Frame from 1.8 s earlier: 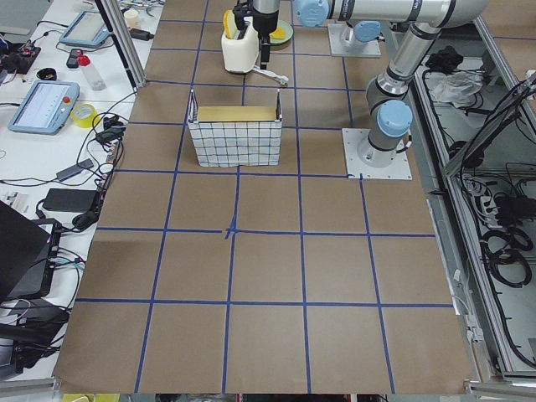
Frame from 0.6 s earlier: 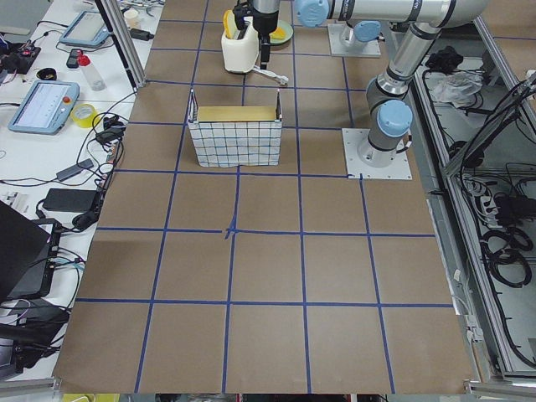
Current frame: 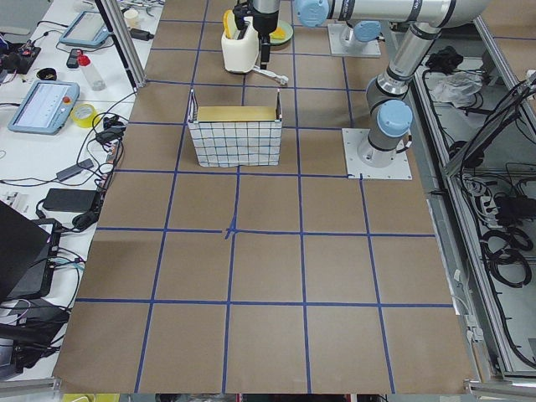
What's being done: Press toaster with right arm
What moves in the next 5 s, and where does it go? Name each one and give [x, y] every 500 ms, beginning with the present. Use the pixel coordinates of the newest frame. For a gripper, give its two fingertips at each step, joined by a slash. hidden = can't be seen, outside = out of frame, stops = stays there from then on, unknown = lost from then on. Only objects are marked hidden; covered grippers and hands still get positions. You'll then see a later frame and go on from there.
robot's right gripper: outside outside outside outside outside outside [246, 8]/[246, 8] [243, 10]/[243, 10] [242, 11]/[242, 11] [243, 12]/[243, 12] [246, 14]/[246, 14]

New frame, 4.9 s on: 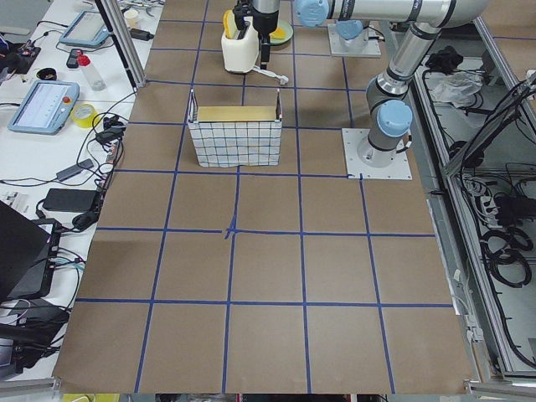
robot's right gripper: [245, 13]/[245, 13] [248, 18]/[249, 18] [247, 19]/[247, 19] [247, 23]/[247, 23] [249, 27]/[249, 27] [247, 20]/[247, 20] [246, 2]/[247, 2] outside outside outside outside

